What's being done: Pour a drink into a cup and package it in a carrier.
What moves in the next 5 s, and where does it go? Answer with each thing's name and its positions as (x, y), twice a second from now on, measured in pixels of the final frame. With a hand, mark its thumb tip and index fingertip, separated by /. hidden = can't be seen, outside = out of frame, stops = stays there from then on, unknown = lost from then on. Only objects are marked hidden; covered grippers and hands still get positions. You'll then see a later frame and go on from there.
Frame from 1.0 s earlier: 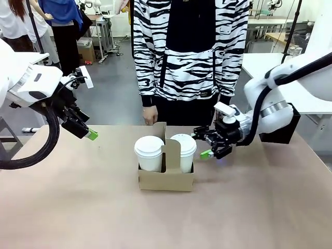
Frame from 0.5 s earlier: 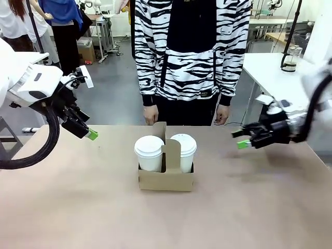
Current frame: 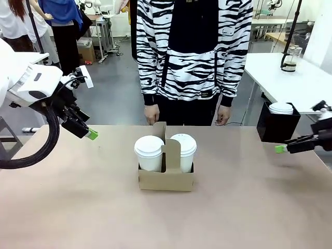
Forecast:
brown cardboard cup carrier: (166, 164) (166, 164) (166, 164) (167, 163) (170, 161) (192, 127) (218, 89) (242, 73) (269, 68) (290, 65) (300, 65)
white lidded paper cup: (149, 155) (149, 155) (149, 155) (150, 154) (153, 150) (182, 118) (215, 82) (245, 66) (278, 61) (300, 59) (309, 61)
white lidded paper cup: (183, 154) (183, 154) (183, 154) (184, 153) (186, 149) (201, 114) (219, 76) (242, 64) (262, 61) (282, 59) (293, 60)
hand on the left: (157, 121)/(153, 124) (159, 120)/(155, 123) (166, 116)/(162, 120) (167, 120)/(160, 130) (174, 127)/(168, 133) (198, 95)/(192, 101) (226, 59)/(220, 64) (251, 47)/(246, 51) (279, 43)/(275, 47) (300, 42)/(299, 46) (309, 45)/(313, 48)
hand on the right: (219, 121)/(216, 125) (221, 122)/(219, 125) (225, 121)/(222, 124) (224, 114)/(220, 117) outside outside outside outside outside outside outside

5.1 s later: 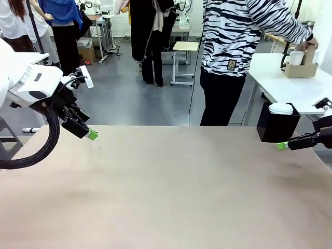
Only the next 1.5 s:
hand on the left: (311, 45)/(316, 49) (300, 52)/(304, 55) (262, 81)/(258, 85) (248, 95)/(244, 99)

